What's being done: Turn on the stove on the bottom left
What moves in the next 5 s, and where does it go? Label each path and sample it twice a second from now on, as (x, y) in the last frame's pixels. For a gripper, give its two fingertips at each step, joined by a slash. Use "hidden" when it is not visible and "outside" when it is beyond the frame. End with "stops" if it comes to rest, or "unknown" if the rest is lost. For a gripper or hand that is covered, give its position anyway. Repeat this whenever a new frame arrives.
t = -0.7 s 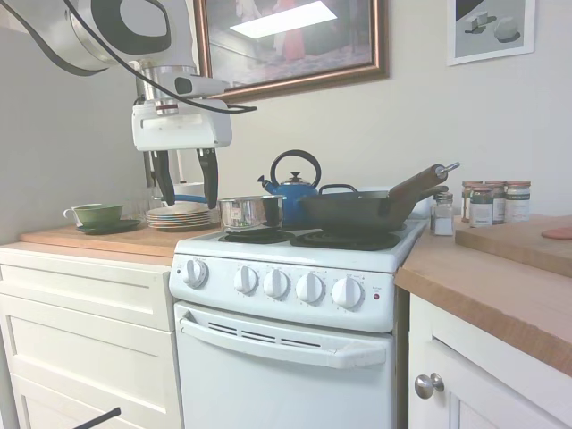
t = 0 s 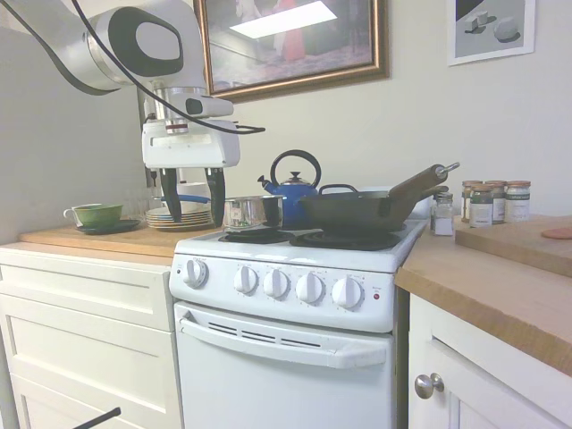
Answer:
gripper: (215, 218)/(181, 215) (231, 236)/(199, 232) (238, 243)/(206, 238) (237, 244)/(214, 240) (233, 246)/(224, 244) (234, 248)/(234, 248) (238, 259)/(238, 259) (239, 260)/(239, 260) (246, 262)/(246, 262) (250, 271)/(250, 271) (247, 267)/(247, 267)

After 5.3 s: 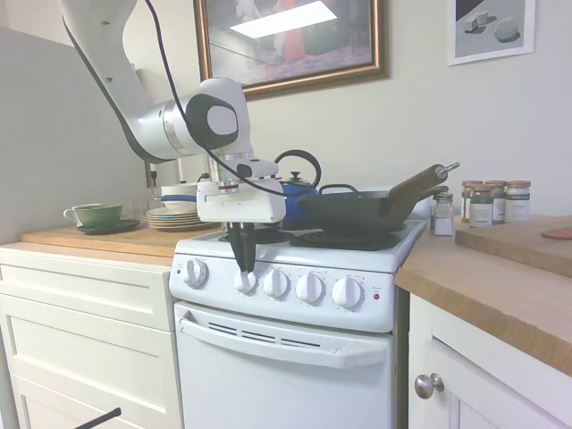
gripper: (246, 265)/(246, 265) (236, 267)/(236, 267) (234, 276)/(234, 276) (235, 280)/(235, 280) (235, 283)/(235, 283) (233, 285)/(233, 285) (224, 279)/(224, 279) (218, 265)/(218, 265) (212, 259)/(212, 259) (217, 258)/(209, 257) (222, 258)/(202, 255)

